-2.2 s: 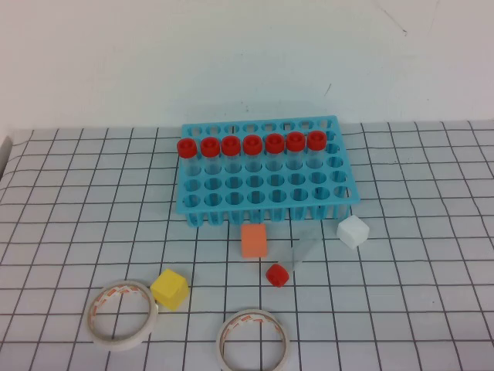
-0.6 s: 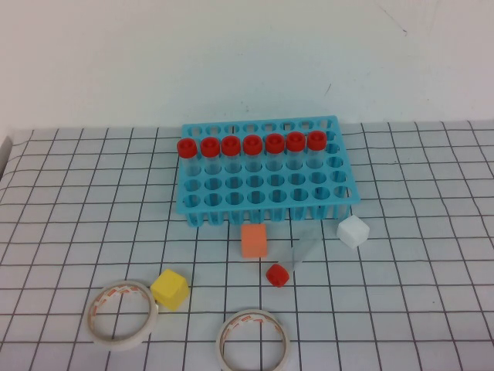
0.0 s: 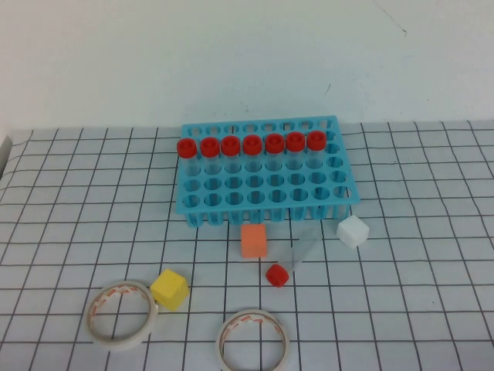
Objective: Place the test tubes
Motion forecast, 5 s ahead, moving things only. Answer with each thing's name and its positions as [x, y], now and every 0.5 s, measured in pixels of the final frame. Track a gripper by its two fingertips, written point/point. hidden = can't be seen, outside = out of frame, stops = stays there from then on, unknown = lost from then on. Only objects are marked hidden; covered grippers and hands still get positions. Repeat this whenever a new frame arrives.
clear test tube with red cap: [294, 257] [294, 257] [294, 257] [294, 257] [294, 257] [294, 257] [296, 258] [307, 264] [321, 270] [325, 270] [332, 268]
left gripper: outside [103, 312]/[106, 325] [121, 252]/[125, 262] [247, 234]/[253, 237] [283, 241]/[299, 242] [291, 248]/[318, 250] [298, 256]/[333, 260] [305, 264]/[331, 277] [313, 269]/[320, 290] [320, 261]/[307, 279] [333, 254]/[315, 268]

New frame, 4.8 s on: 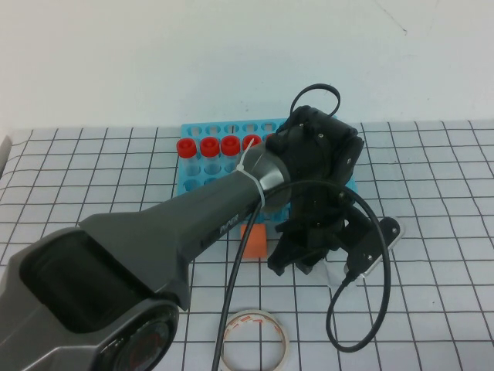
clear test tube with red cap: [324, 268] [344, 267] [343, 289] [343, 302] [341, 304] [332, 306] stops
left gripper: [323, 257]/[304, 271] [347, 251]/[330, 264] [349, 267]/[328, 269] [349, 277]/[328, 281] [347, 278]/[323, 282] [343, 277]/[310, 280] [362, 257]/[320, 265] [418, 228]/[376, 242] [384, 245]/[335, 254] [336, 298]/[285, 307] [348, 339]/[306, 349]

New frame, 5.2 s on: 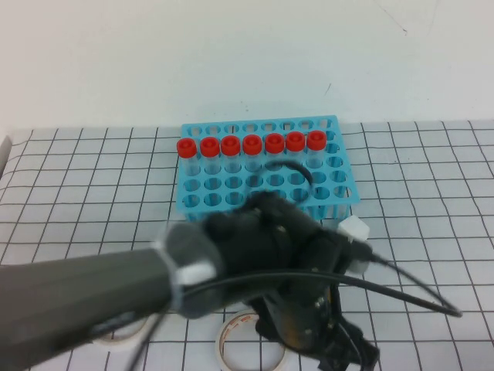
clear test tube with red cap: [328, 307] [328, 307] [328, 307] [324, 310] [302, 288] [283, 273] [278, 247] [275, 223] [270, 213] [275, 211] [282, 206]
white tape roll: [253, 342] [250, 344] [246, 345] [241, 344] stops
left gripper: [359, 352]/[320, 359] [350, 343]/[321, 347] [341, 334]/[321, 334] [316, 329]/[324, 337] [276, 313]/[296, 328] [254, 306]/[281, 323] [258, 281]/[293, 295] [260, 258]/[296, 269] [258, 249]/[293, 258] [262, 246]/[297, 256] [243, 229]/[283, 246]
right gripper: outside outside outside outside outside outside [456, 263]/[465, 245] [394, 238]/[404, 217] [289, 197]/[304, 171] [241, 185]/[255, 161] [240, 181]/[252, 160]

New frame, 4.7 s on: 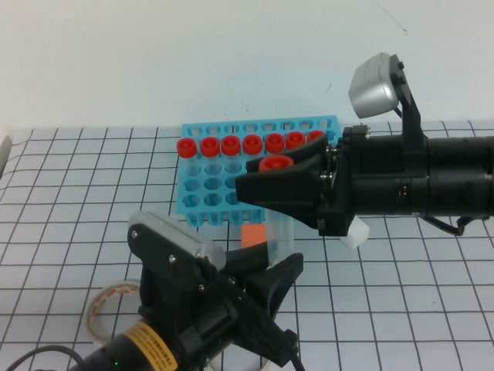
clear test tube with red cap: [279, 213] [283, 201] [288, 194] [292, 187] [298, 180] [318, 158] [346, 115] [360, 97] [351, 118] [344, 129] [339, 136]
left gripper: [265, 247]/[300, 258] [229, 216]/[271, 237] outside outside outside outside outside outside outside outside outside
right gripper: [237, 188]/[249, 166] [242, 177]/[254, 156] [245, 169]/[259, 147] [249, 160]/[263, 138] [256, 153]/[271, 132] [280, 128]/[301, 112] [323, 79]/[348, 72] [347, 60]/[373, 59] [341, 85]/[363, 86] [333, 100]/[355, 102] [326, 109]/[348, 111]

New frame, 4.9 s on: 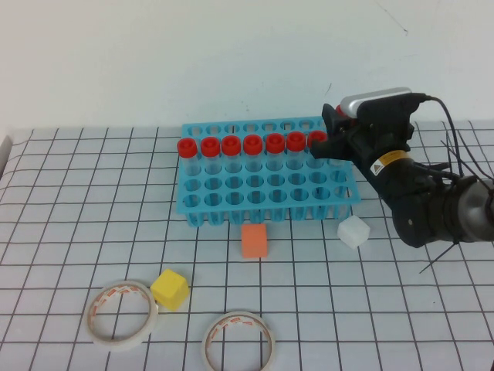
clear test tube with red cap: [340, 136] [338, 135] [337, 143] [338, 148] [336, 157] stops
right gripper: [326, 110]/[349, 111] [323, 108]/[346, 109] [323, 117]/[347, 118] [323, 120]/[351, 121] [334, 97]/[362, 95] [442, 94]/[462, 89] outside outside outside outside outside

